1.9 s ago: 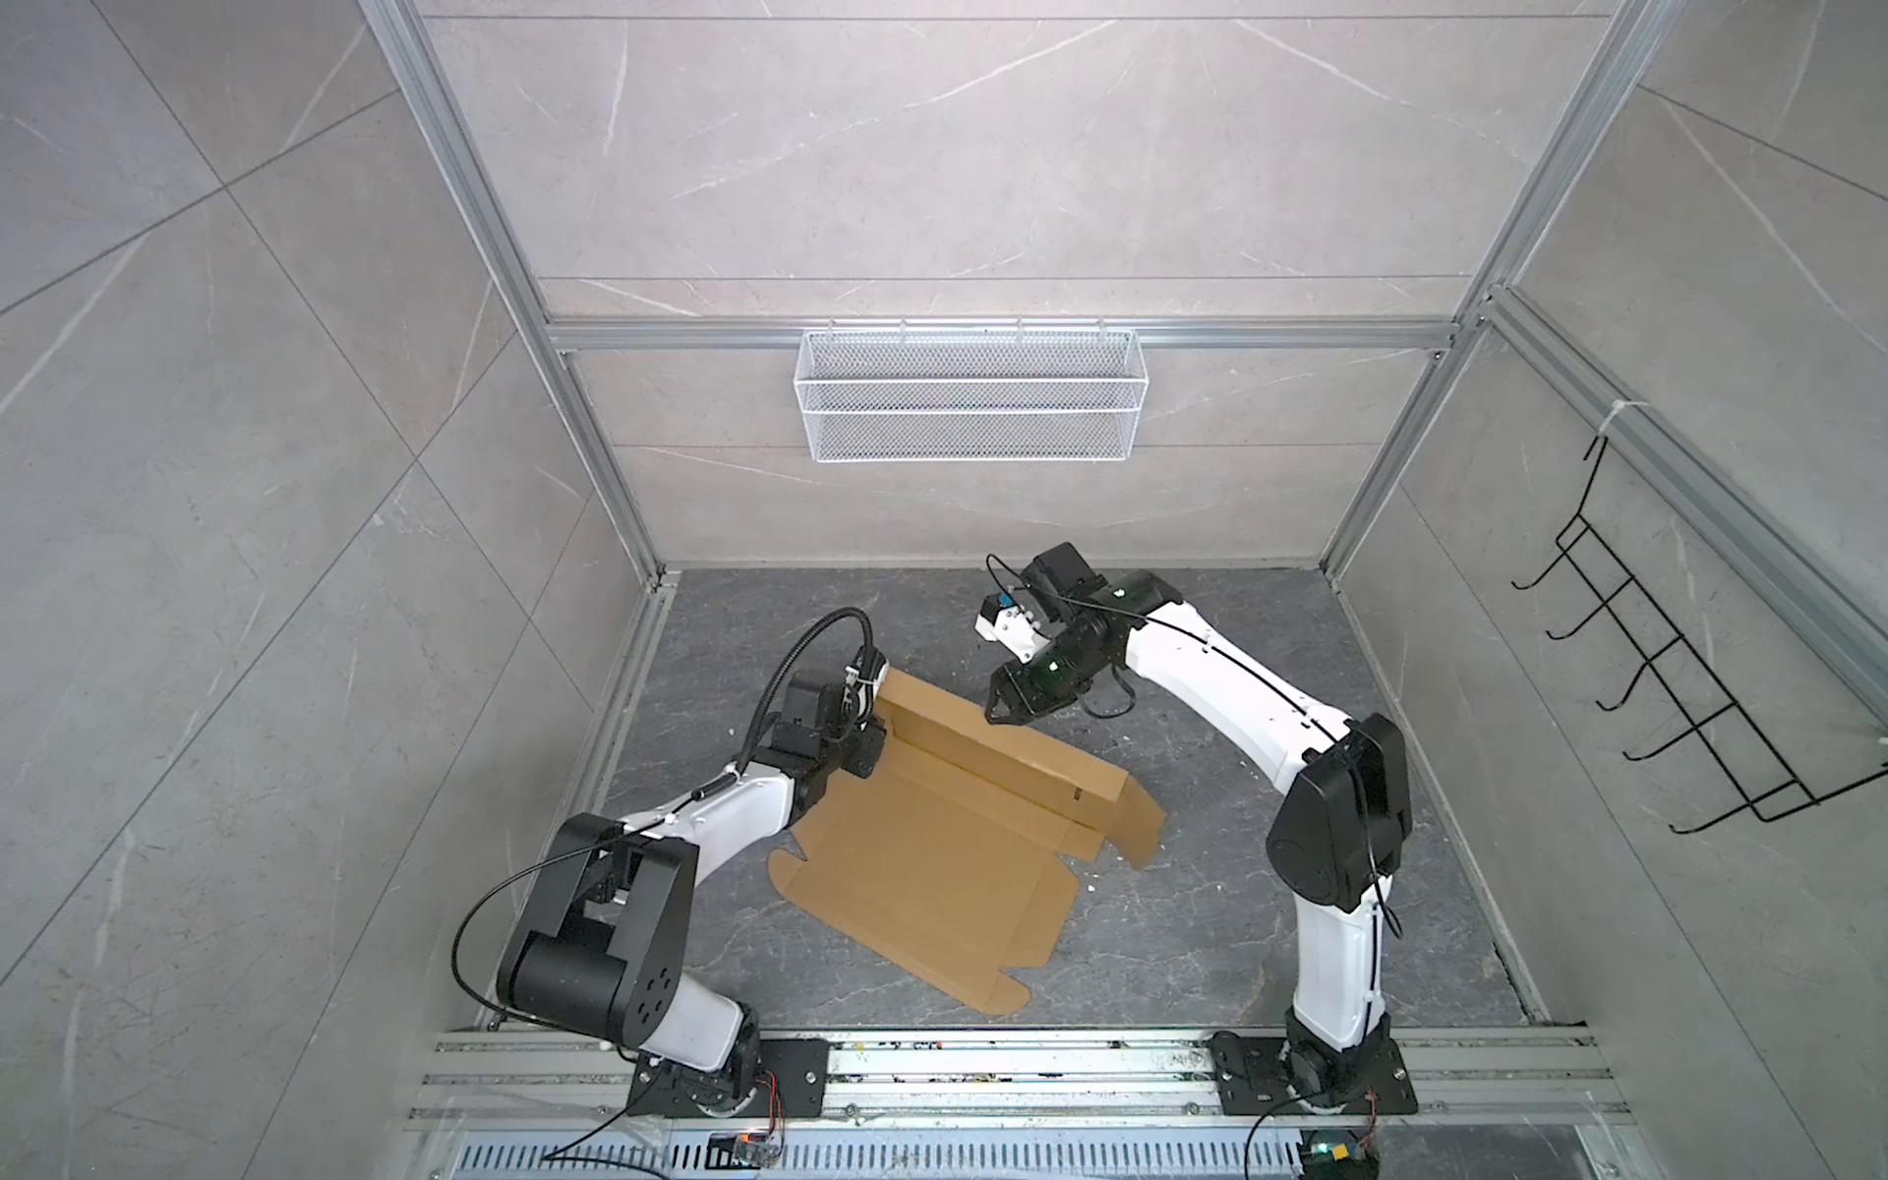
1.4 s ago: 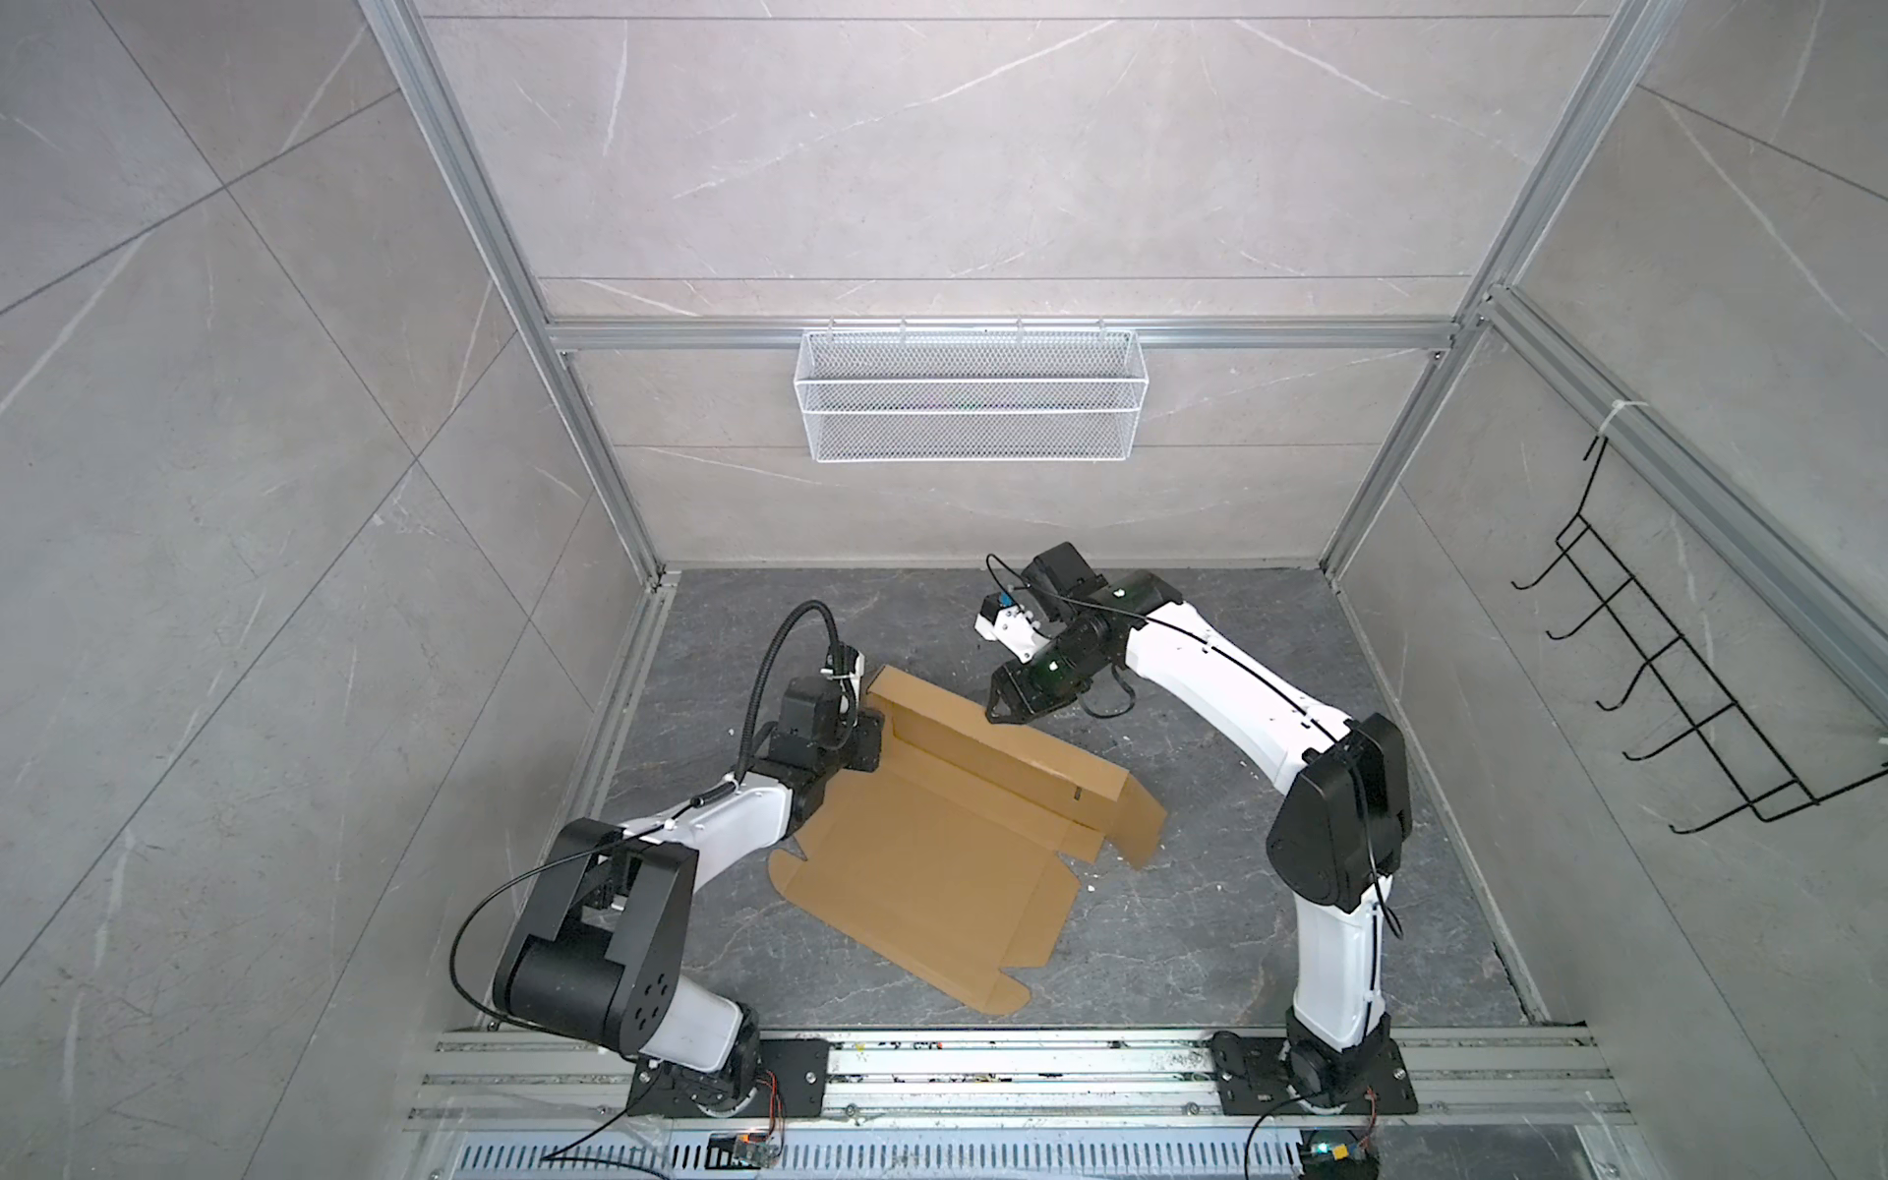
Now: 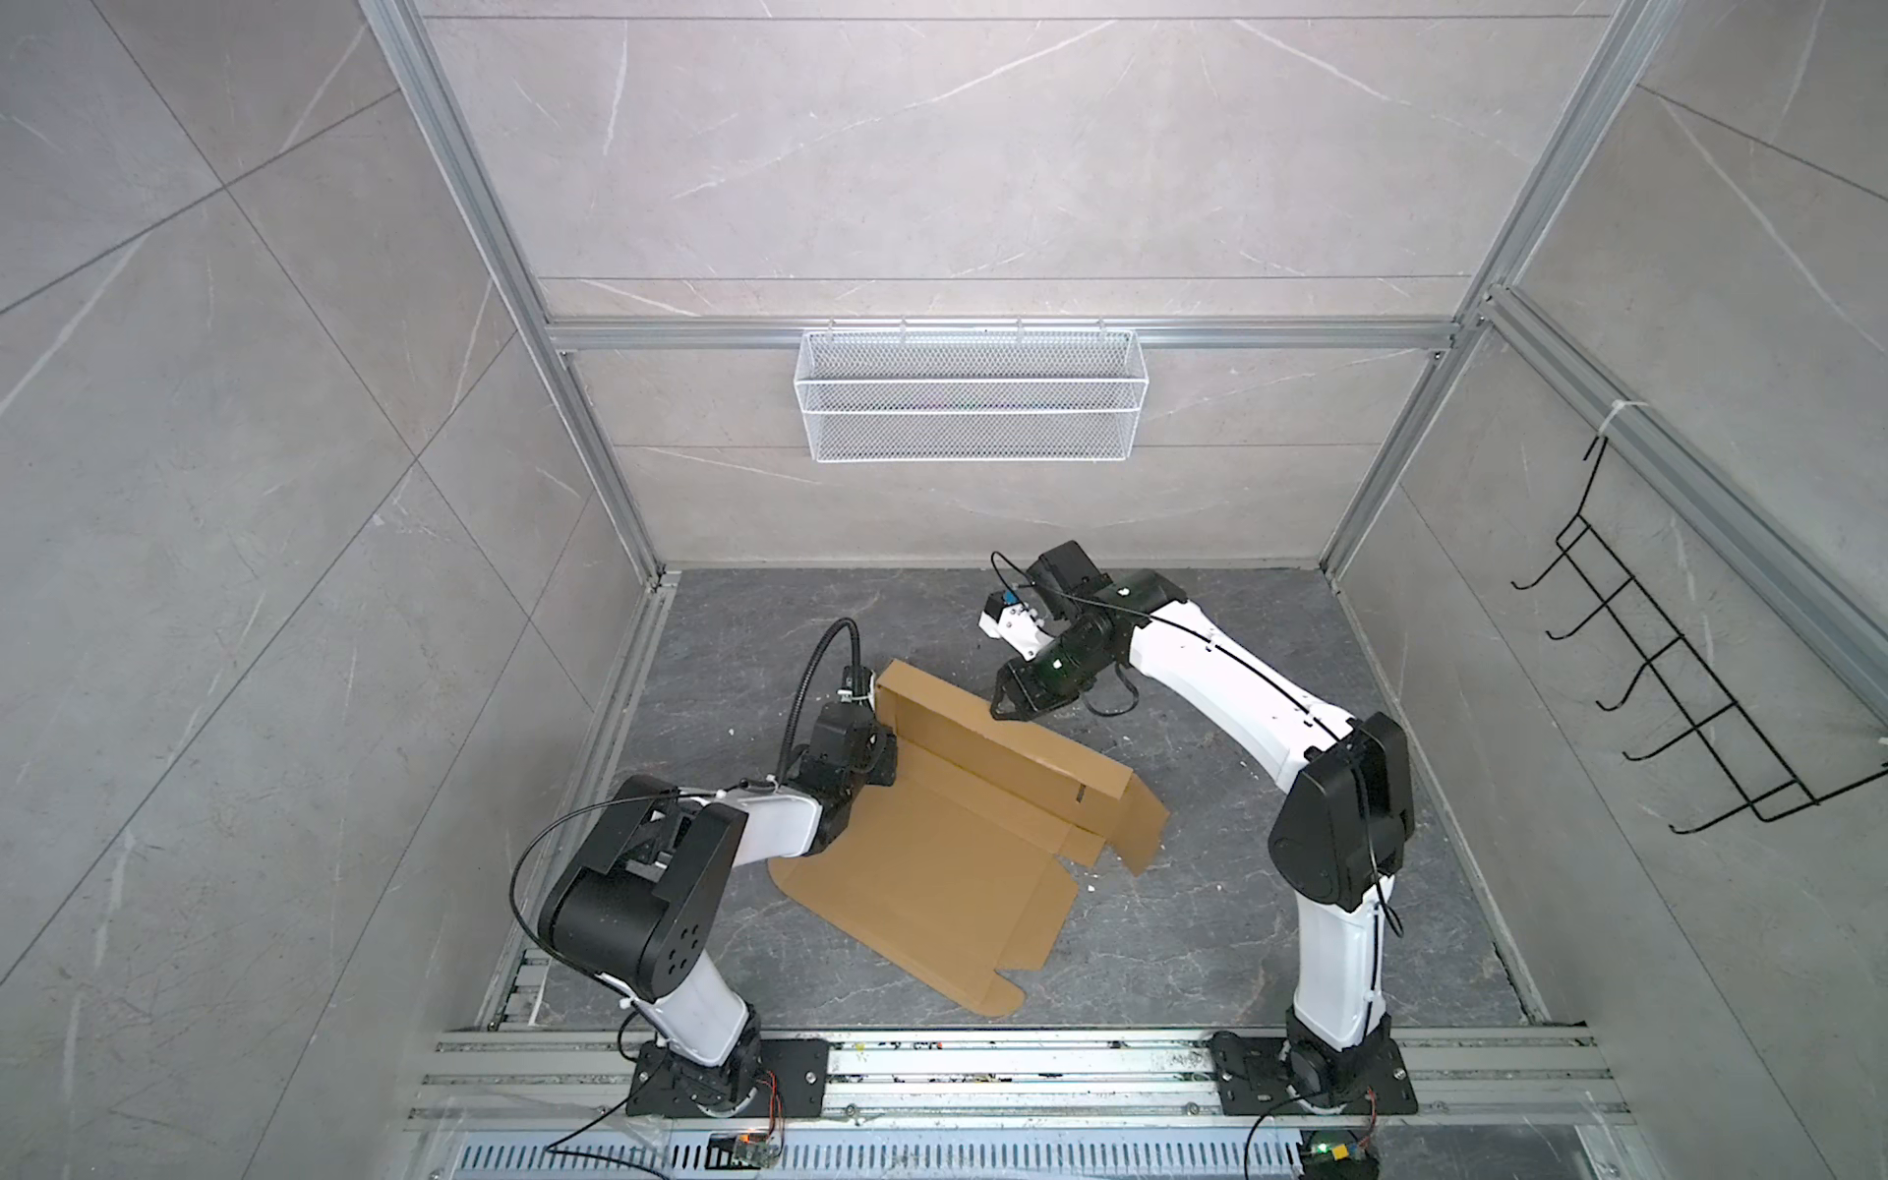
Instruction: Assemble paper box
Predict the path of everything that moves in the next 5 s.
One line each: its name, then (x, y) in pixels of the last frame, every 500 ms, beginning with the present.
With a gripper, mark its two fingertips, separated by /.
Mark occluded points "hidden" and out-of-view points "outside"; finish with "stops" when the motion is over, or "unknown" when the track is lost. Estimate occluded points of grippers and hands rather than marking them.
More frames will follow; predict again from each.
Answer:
robot's left gripper: (862, 728)/(888, 730) (864, 691)/(894, 696) (876, 690)/(891, 693) (881, 694)/(887, 696) (866, 707)/(871, 709) (850, 719)/(856, 720) (842, 726)/(847, 726) stops
robot's right gripper: (995, 716)/(1016, 707) (994, 718)/(1014, 709) (992, 719)/(1012, 710) (986, 724)/(1012, 712) (972, 718)/(1001, 705) (1044, 693)/(1080, 689) (1078, 742)/(1128, 752) (1054, 734)/(1103, 744) (1043, 733)/(1092, 742) (1017, 716)/(1057, 723) (1022, 715)/(1047, 720)

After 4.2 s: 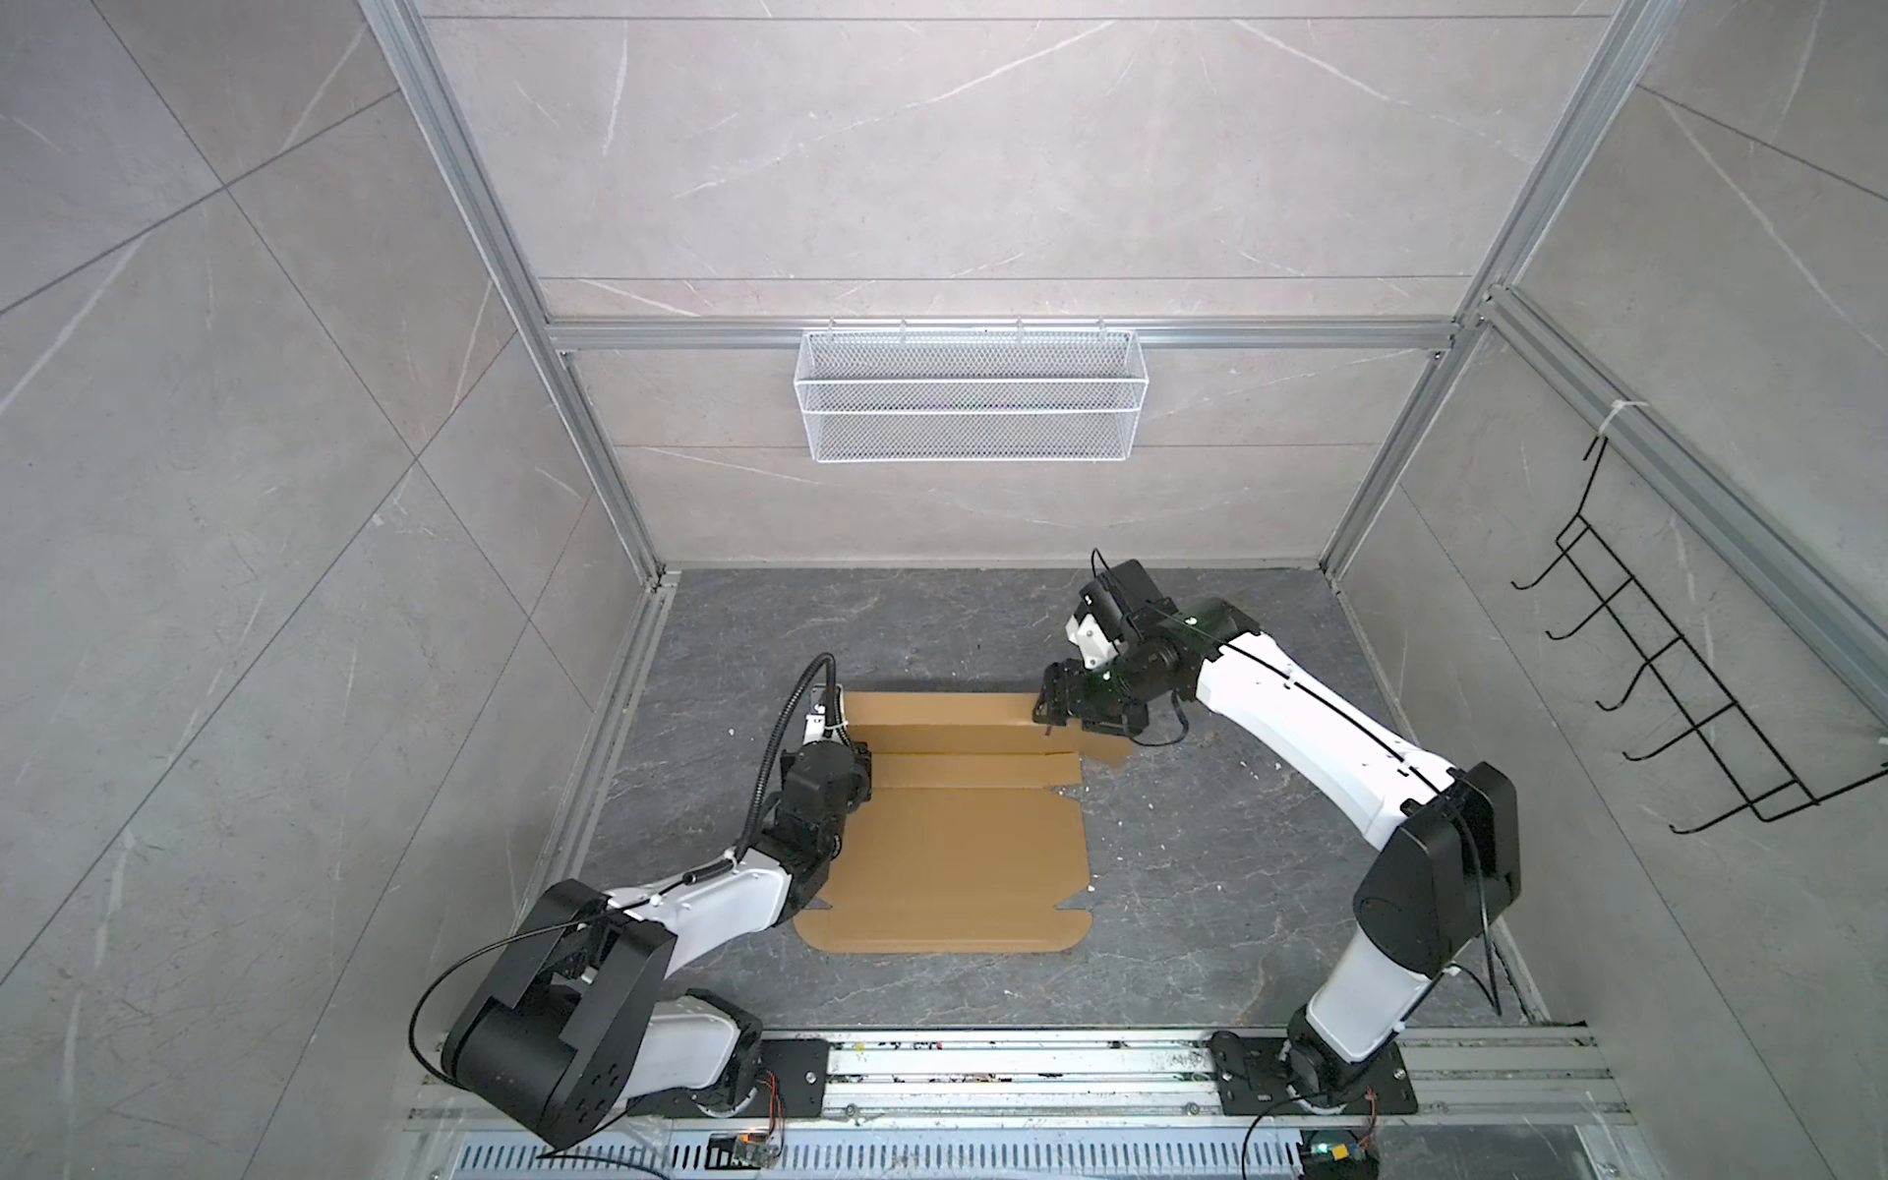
robot's right gripper: (1035, 718)/(1083, 726) (1016, 715)/(1055, 722) (1021, 714)/(1048, 720) (1076, 698)/(1115, 710) (1084, 786)/(1106, 797) (1062, 772)/(1093, 783) (1055, 772)/(1081, 779) (1044, 769)/(1065, 769) (1039, 766)/(1048, 765) (1025, 772)/(1047, 770) (1071, 747)/(1108, 742)

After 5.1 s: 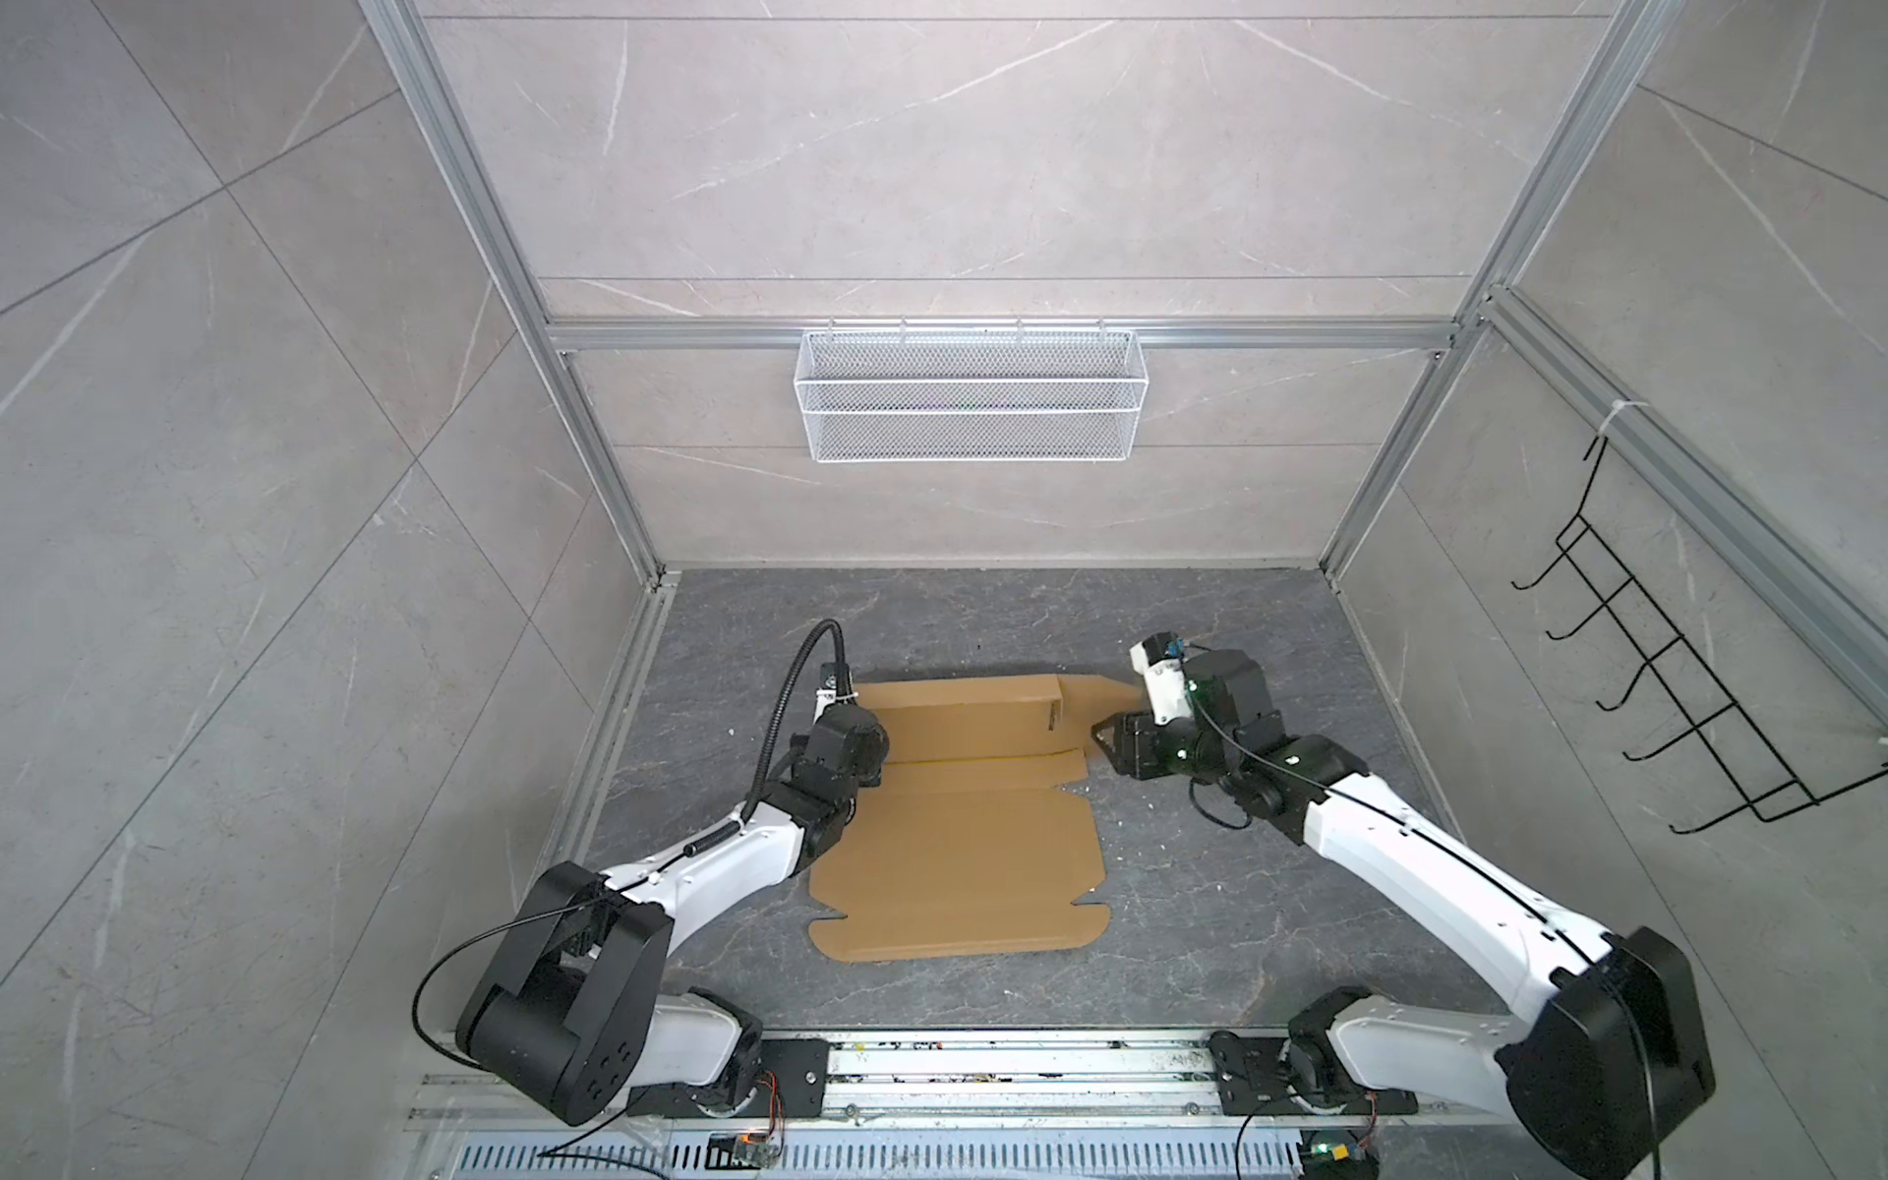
robot's right gripper: (1092, 732)/(1129, 726) (1112, 696)/(1148, 678) (1101, 698)/(1127, 672) (1090, 718)/(1107, 699) (1096, 726)/(1102, 721) (1089, 742)/(1098, 739) (1063, 767)/(1087, 761) (1045, 782)/(1071, 772) (1036, 788)/(1060, 771) (1019, 768)/(1045, 757) (1050, 774)/(1078, 755)

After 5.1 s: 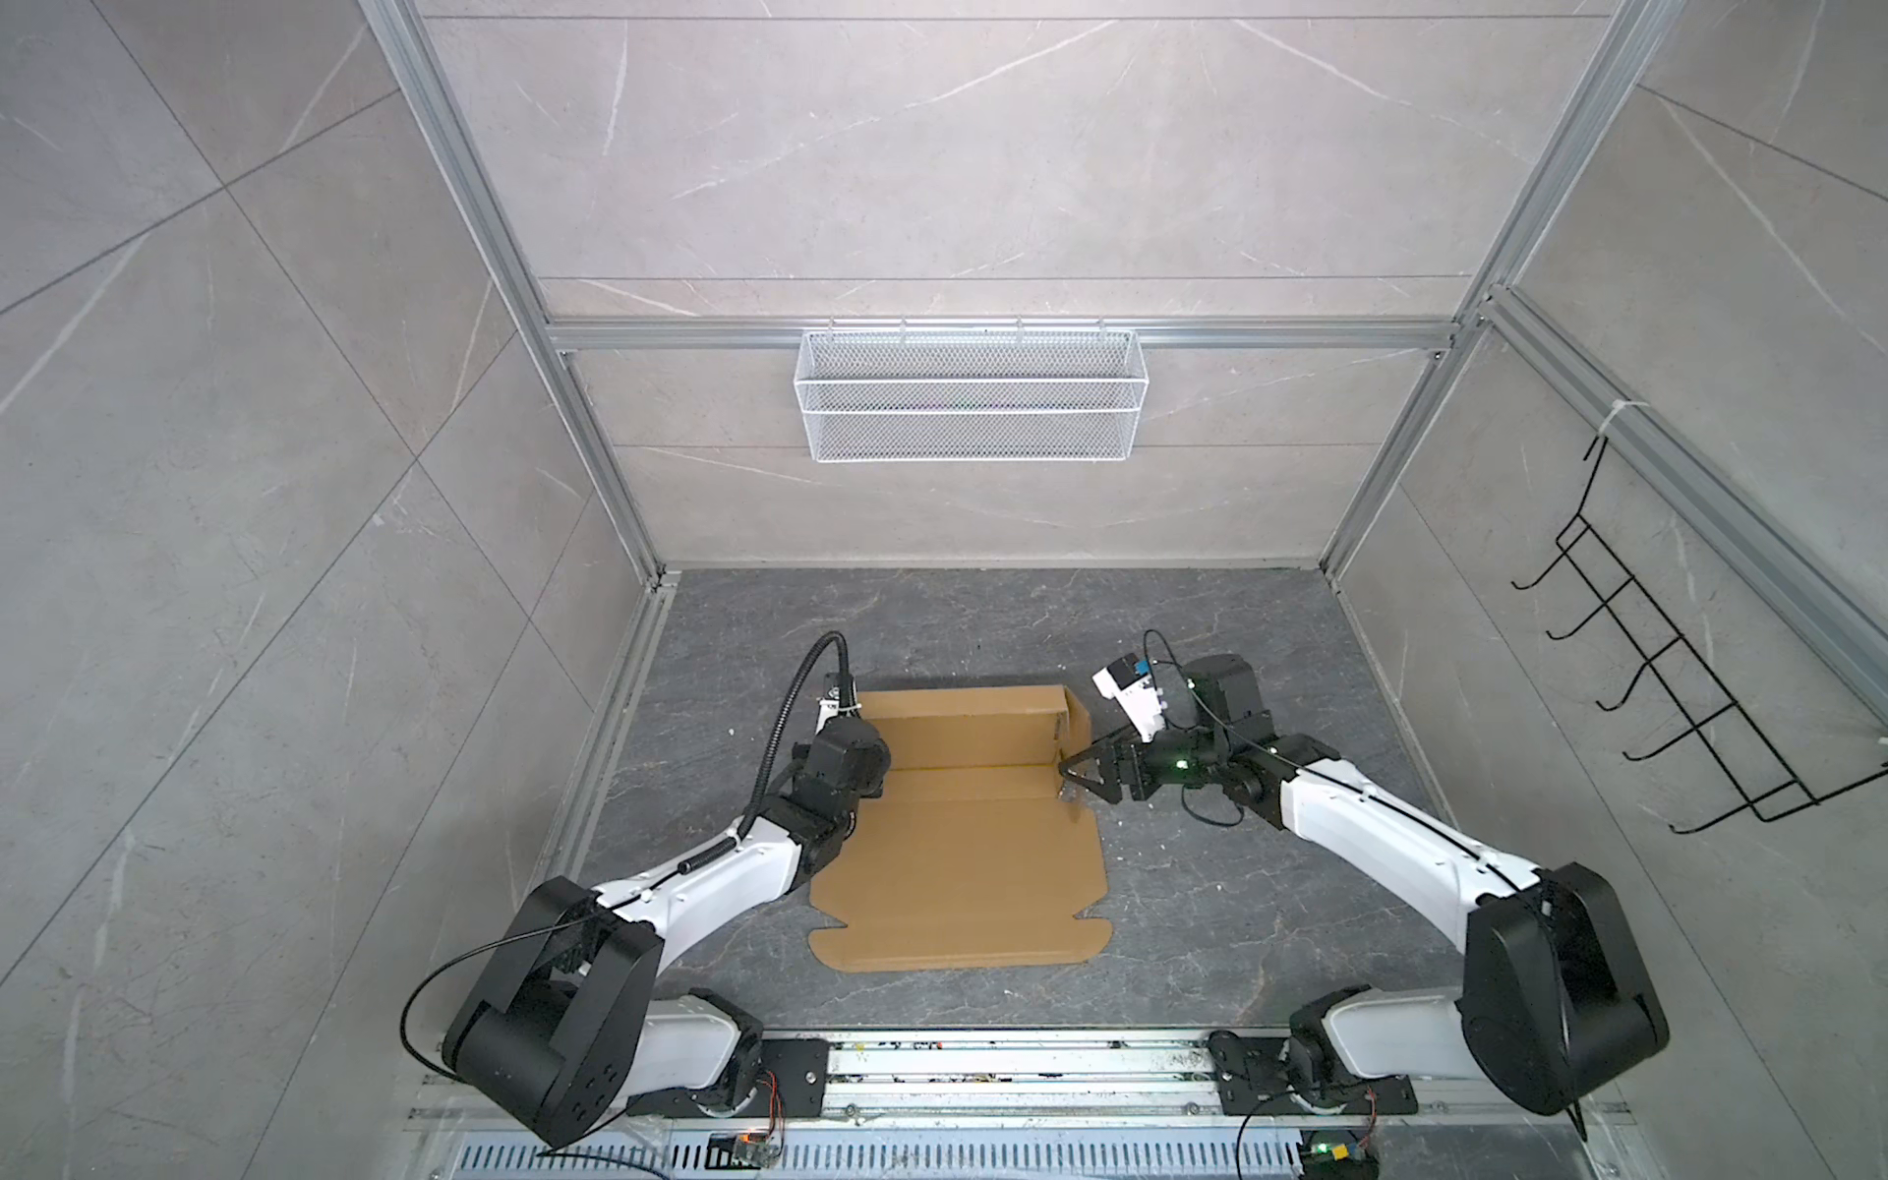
robot's right gripper: (1060, 769)/(1087, 751) (1148, 672)/(1179, 674) (1112, 719)/(1147, 716) (1088, 773)/(1119, 757) (1062, 774)/(1094, 752) (1039, 750)/(1071, 727) (1051, 732)/(1068, 723) (1070, 711)/(1078, 710) (1053, 737)/(1079, 731) (1060, 735)/(1102, 726) (1079, 721)/(1091, 719)

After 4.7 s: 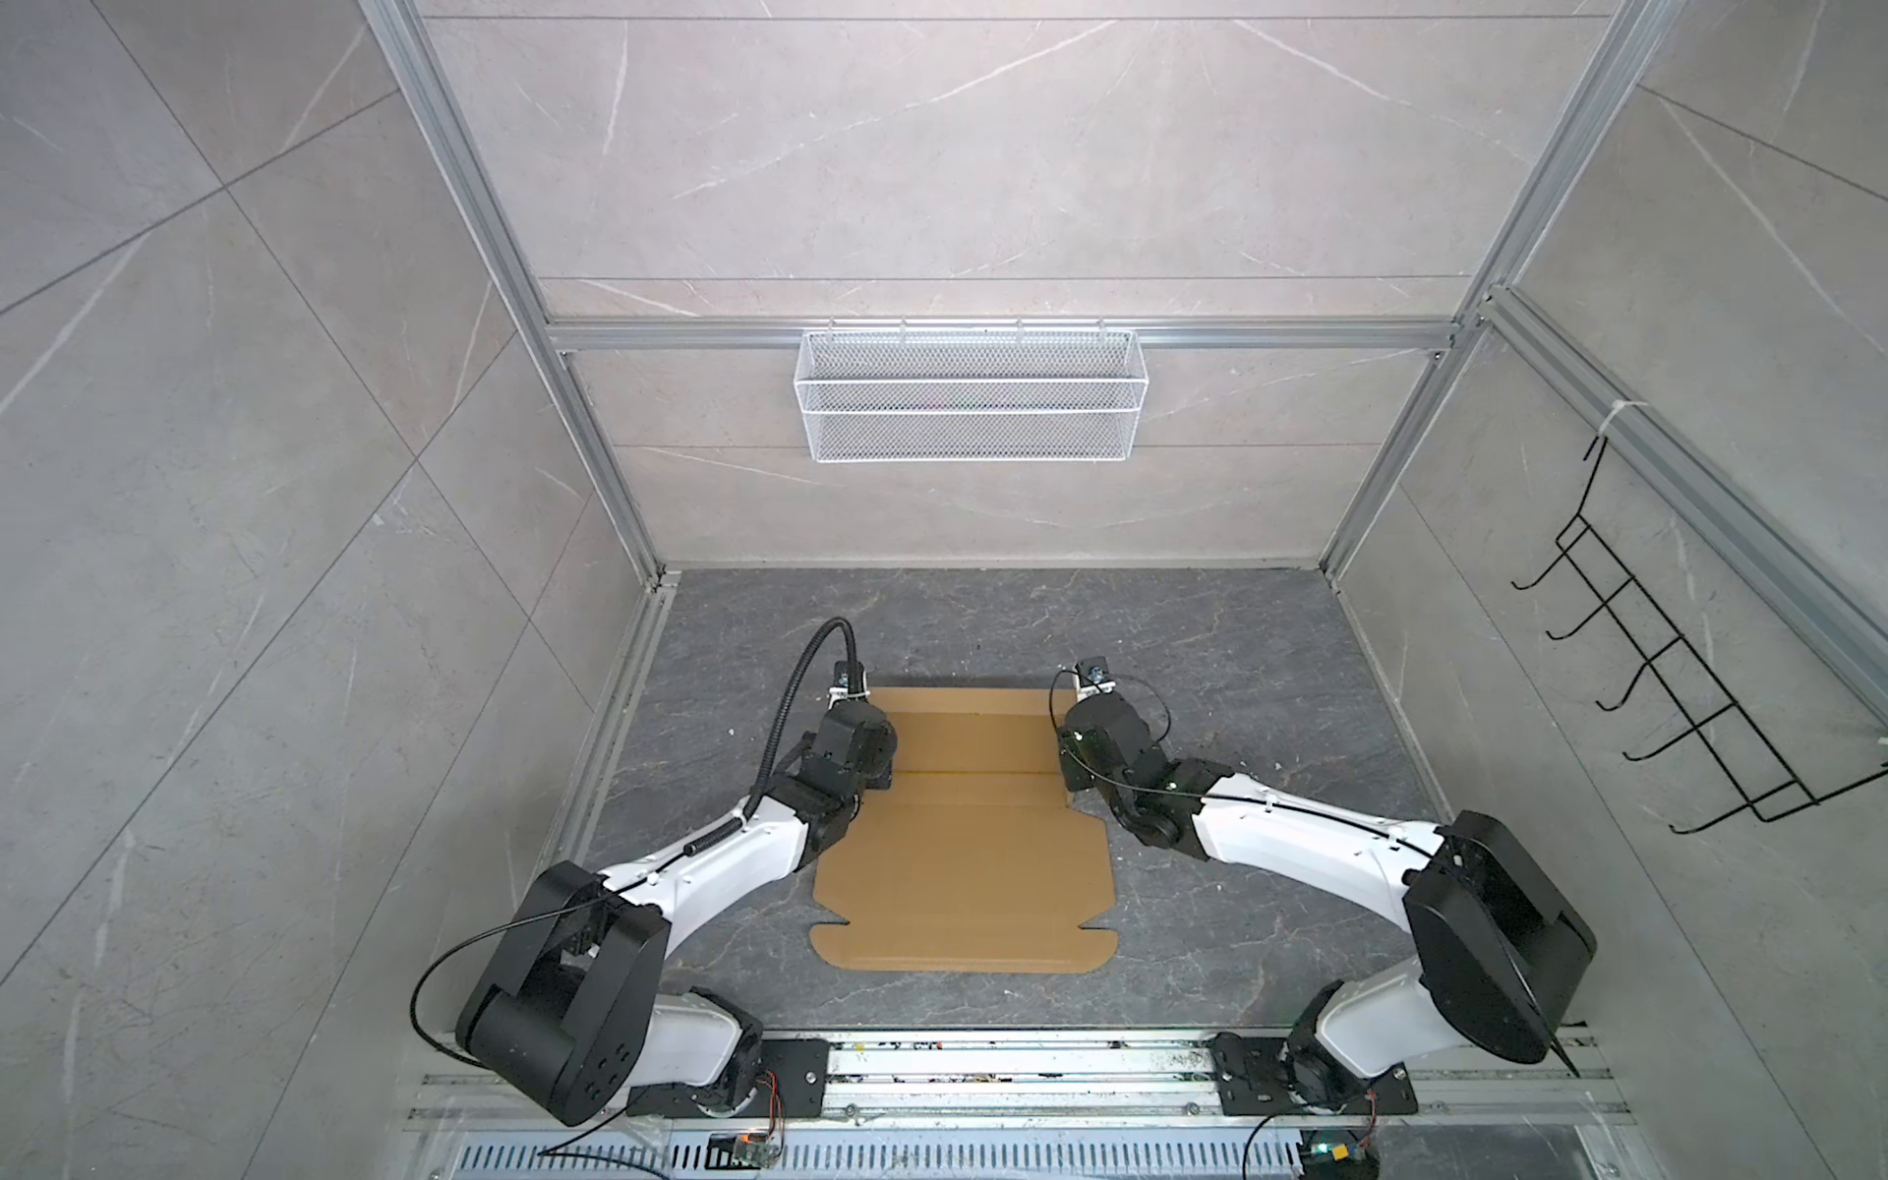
brown cardboard box: (965, 829) (971, 832) (969, 832) (960, 827) (937, 815) (921, 839) (929, 846) (927, 854) (969, 825) (976, 818) (977, 808)
robot's left gripper: (855, 731)/(860, 731) (859, 731)/(864, 732) (859, 731)/(864, 731) (859, 722)/(864, 723) (846, 693)/(851, 694) (851, 728)/(855, 730) (870, 727)/(876, 731) (886, 722)/(904, 734) (893, 720)/(916, 734) (901, 700)/(931, 716) (859, 651)/(893, 664)
robot's right gripper: (1066, 729)/(1104, 721) (1069, 726)/(1100, 721) (1073, 750)/(1086, 748) (1048, 754)/(1092, 746) (1069, 727)/(1117, 714) (1016, 686)/(1048, 694) (1009, 750)/(1038, 764) (1016, 775)/(1048, 787) (1020, 747)/(1056, 753) (986, 740)/(1022, 732) (997, 739)/(1008, 737)

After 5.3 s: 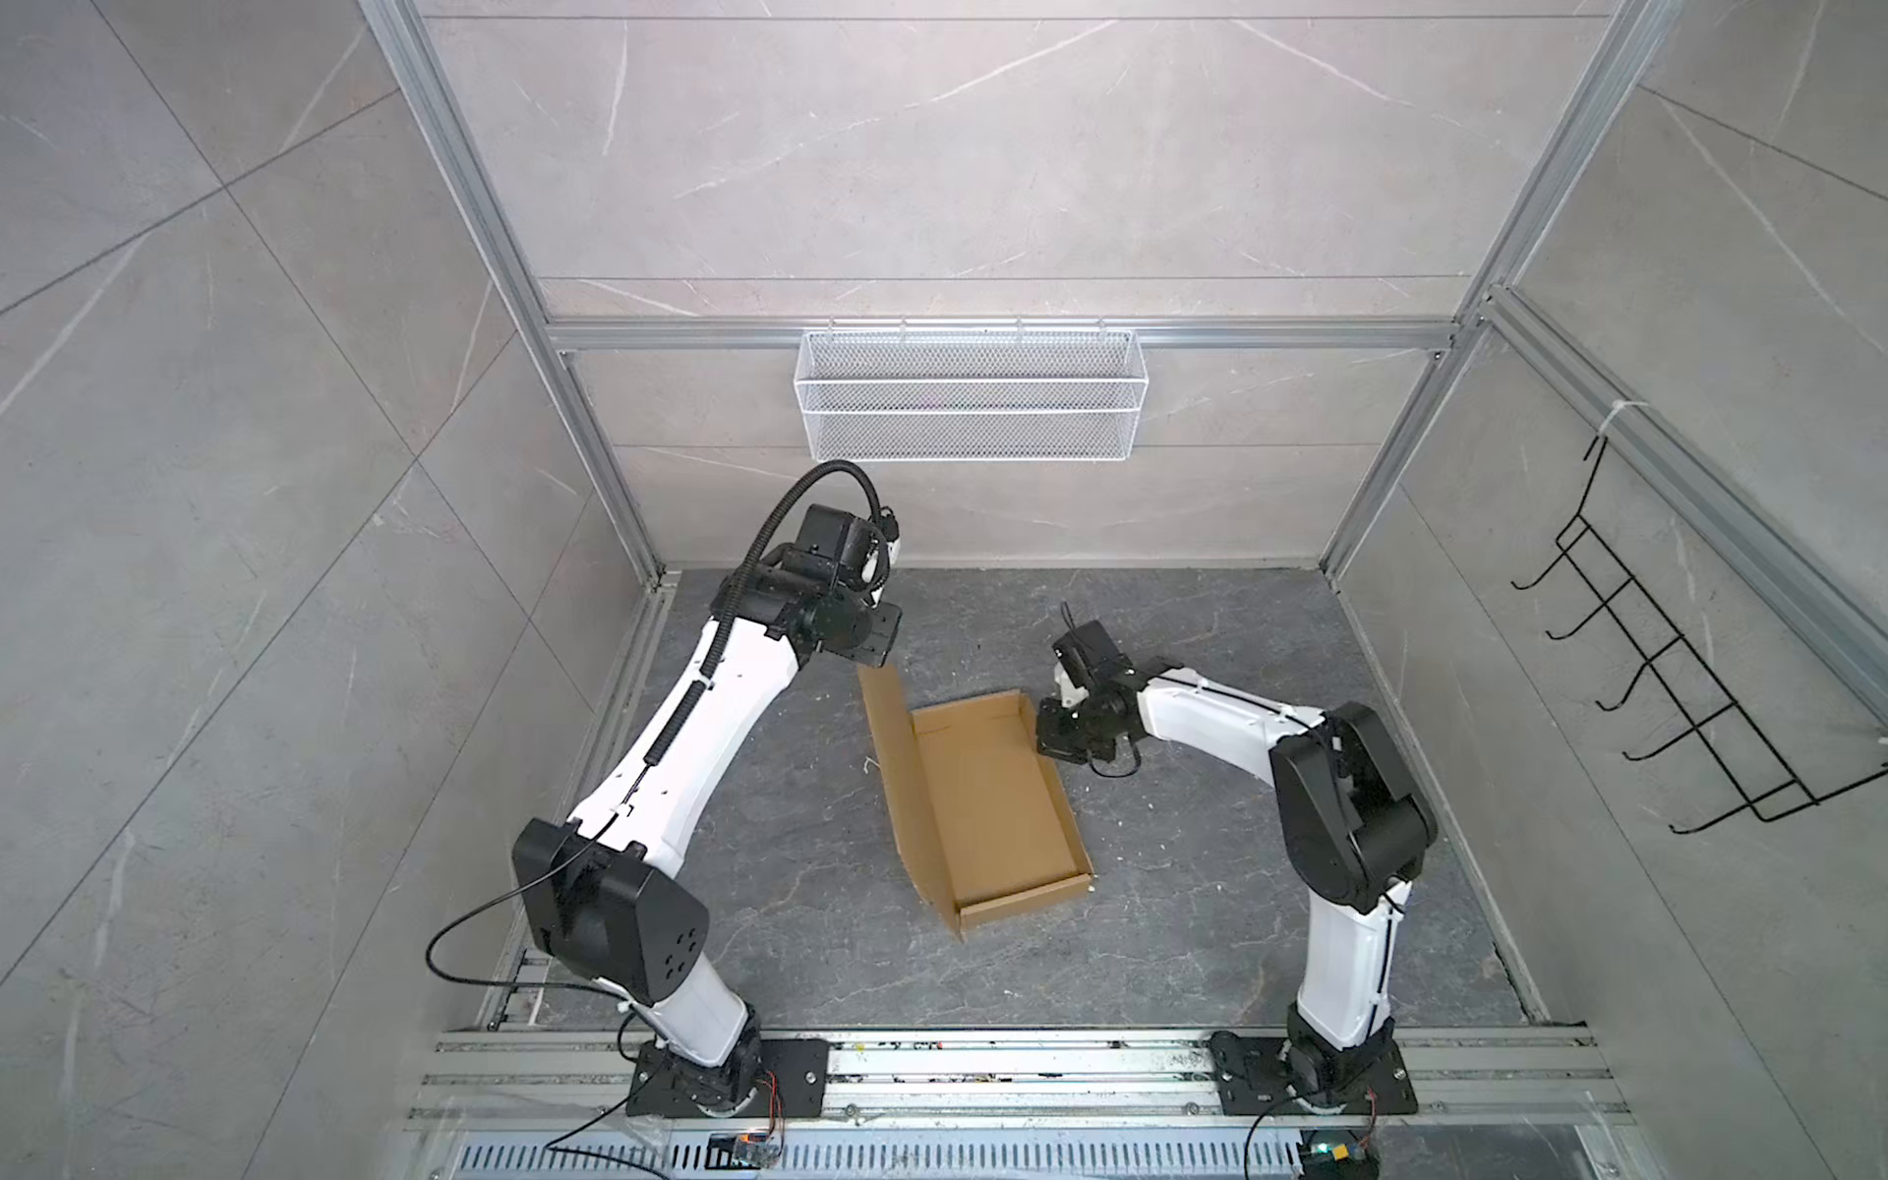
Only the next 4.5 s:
brown cardboard box: (973, 799) (976, 743) (983, 746) (990, 748) (993, 750) (996, 746) (1007, 736) stops
robot's left gripper: (851, 623)/(887, 635) (817, 621)/(856, 630) (740, 685)/(790, 680) (748, 743)/(804, 733) (759, 747)/(813, 736) (760, 745)/(813, 734) (765, 739)/(816, 727) (784, 714)/(835, 714) (824, 698)/(869, 712) (844, 682)/(879, 696)
robot's right gripper: (1042, 749)/(1047, 750) (1083, 792)/(1095, 806) (1093, 766)/(1135, 778) (1060, 736)/(1102, 722) (1072, 739)/(1110, 725) (1090, 769)/(1112, 765) (1108, 807)/(1129, 811) (1105, 768)/(1145, 767) (1147, 685)/(1187, 680) (1142, 674)/(1178, 659)

